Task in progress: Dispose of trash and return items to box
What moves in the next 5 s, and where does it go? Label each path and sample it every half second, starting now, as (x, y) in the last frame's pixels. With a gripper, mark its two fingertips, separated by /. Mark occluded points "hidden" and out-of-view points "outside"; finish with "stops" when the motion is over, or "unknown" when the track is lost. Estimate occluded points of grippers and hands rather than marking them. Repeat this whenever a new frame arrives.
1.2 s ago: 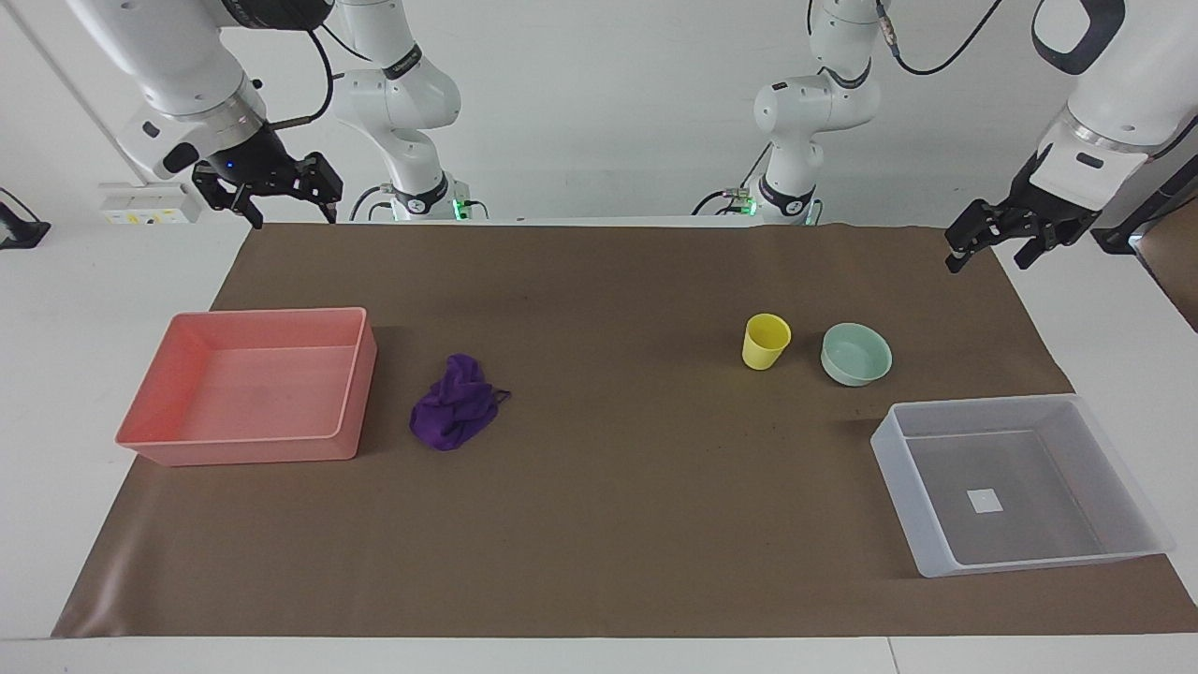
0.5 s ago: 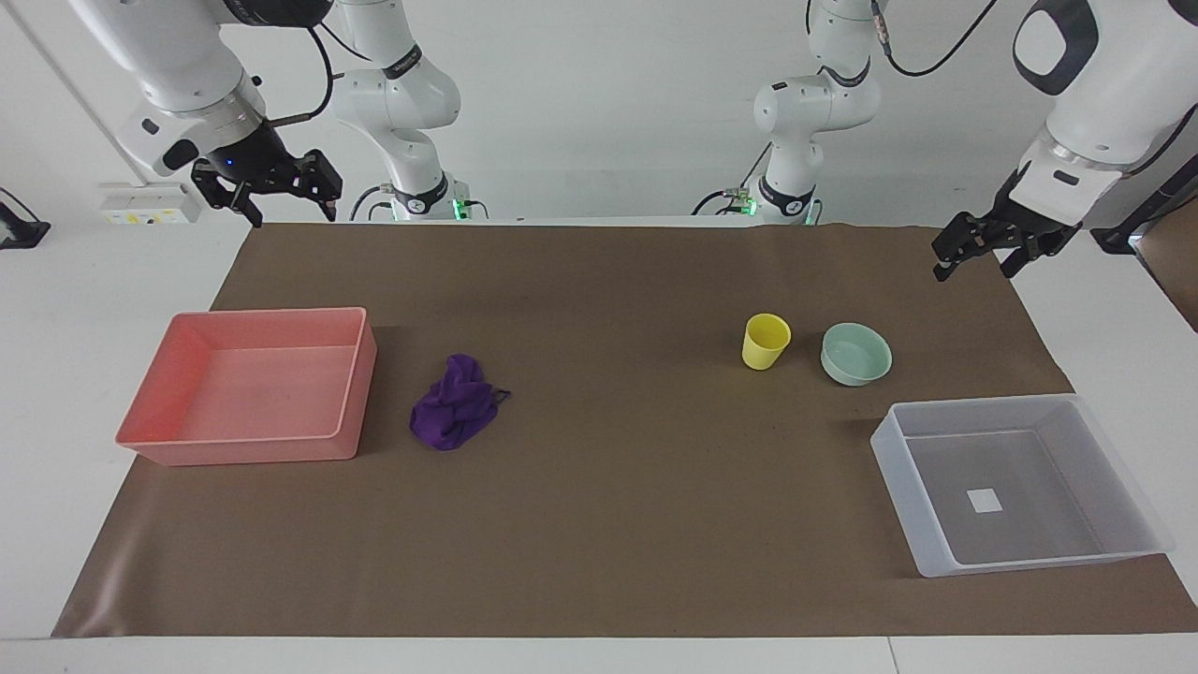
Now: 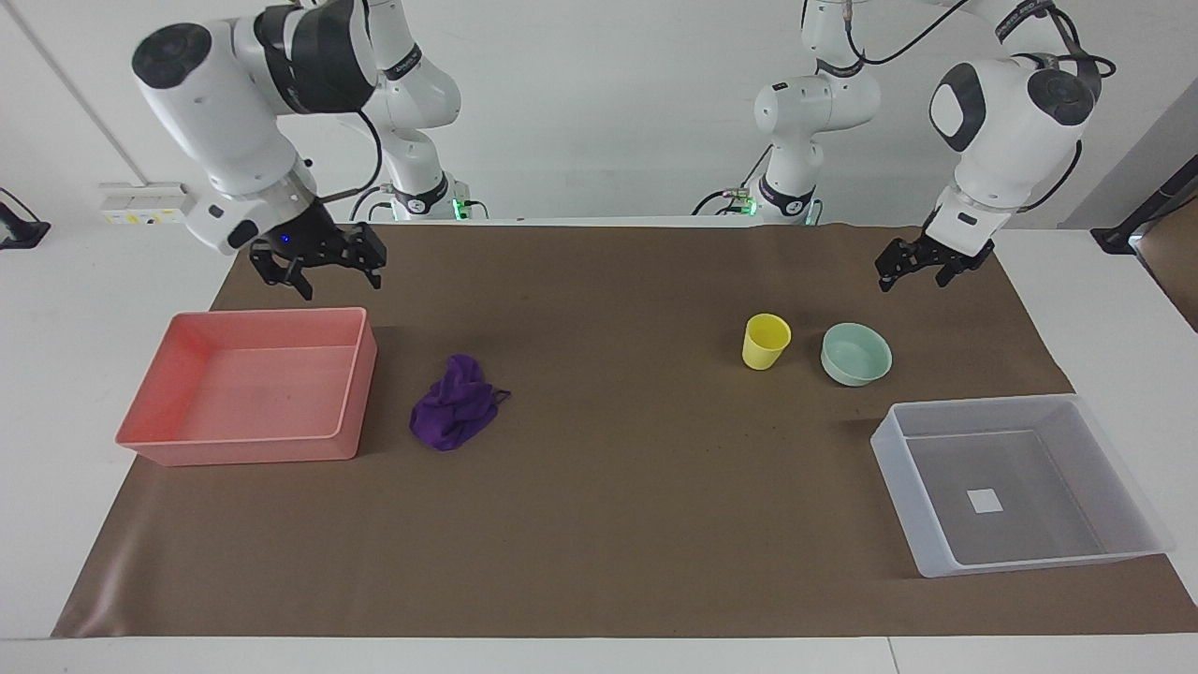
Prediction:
purple cloth: (455, 404) (455, 404) (455, 405) (455, 410) (436, 394) (368, 337) (287, 317) (290, 344) (302, 367) (307, 378) (307, 378)
pale green bowl: (855, 354) (855, 354) (855, 353) (842, 332) (842, 339) (851, 336) (874, 326) (935, 372) (984, 460) (987, 489) (994, 493)
robot's left gripper: (887, 288)/(939, 284) (854, 323)/(901, 318) (843, 333)/(887, 328) (858, 336)/(866, 335) (867, 338)/(870, 337) (882, 332)/(883, 332) (898, 314)/(900, 314) (975, 345)/(976, 345) (1012, 448)/(1014, 448) (1008, 468)/(1029, 457) (948, 363)/(993, 350)
robot's right gripper: (311, 294)/(374, 284) (383, 356)/(440, 345) (417, 392)/(466, 382) (435, 401)/(465, 395) (432, 380)/(437, 379) (363, 305)/(369, 304) (278, 295)/(283, 295) (288, 331)/(293, 331) (275, 334)/(311, 334) (296, 307)/(354, 303) (257, 235)/(322, 231)

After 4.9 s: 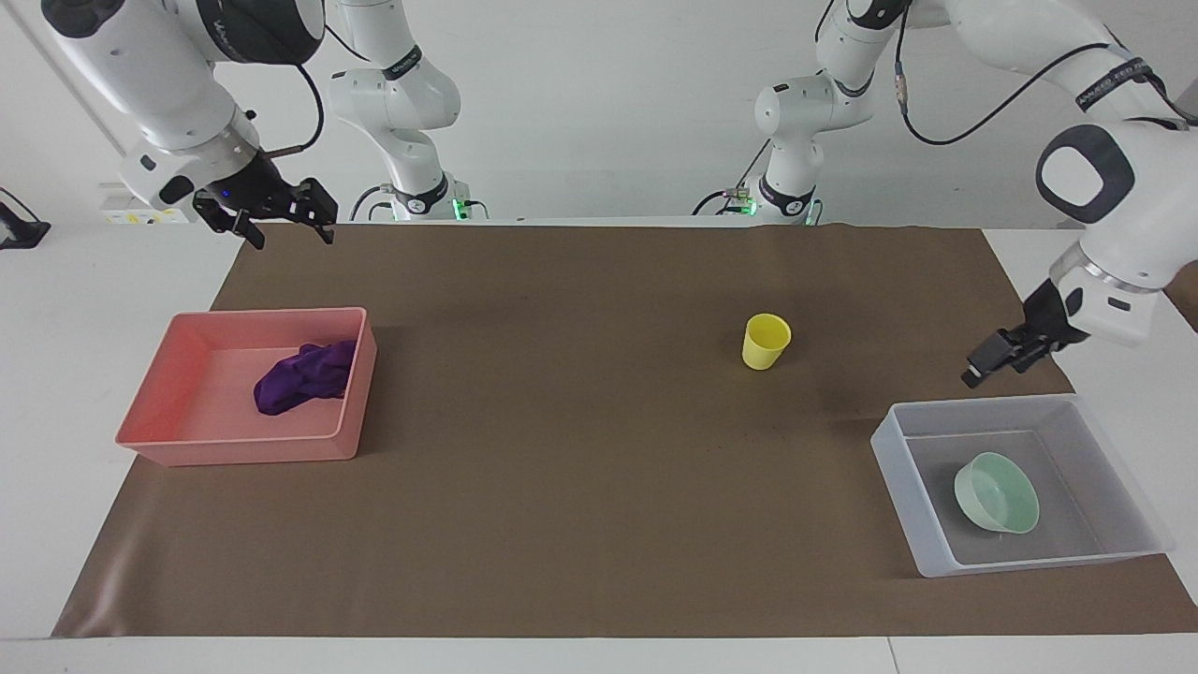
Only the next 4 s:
yellow cup: (766, 341) (766, 341) (766, 341) (773, 342) (887, 384) (988, 437) (1001, 476) stops
robot's left gripper: (971, 381)/(1015, 367) (805, 327)/(851, 317) (769, 333)/(805, 325) (787, 337)/(789, 337) (887, 358)/(889, 358) (1013, 428)/(1014, 427) (1012, 462)/(1014, 459) (1013, 434)/(1040, 411) (963, 320)/(1015, 307)
robot's right gripper: (263, 244)/(328, 240) (250, 226)/(316, 215) stops

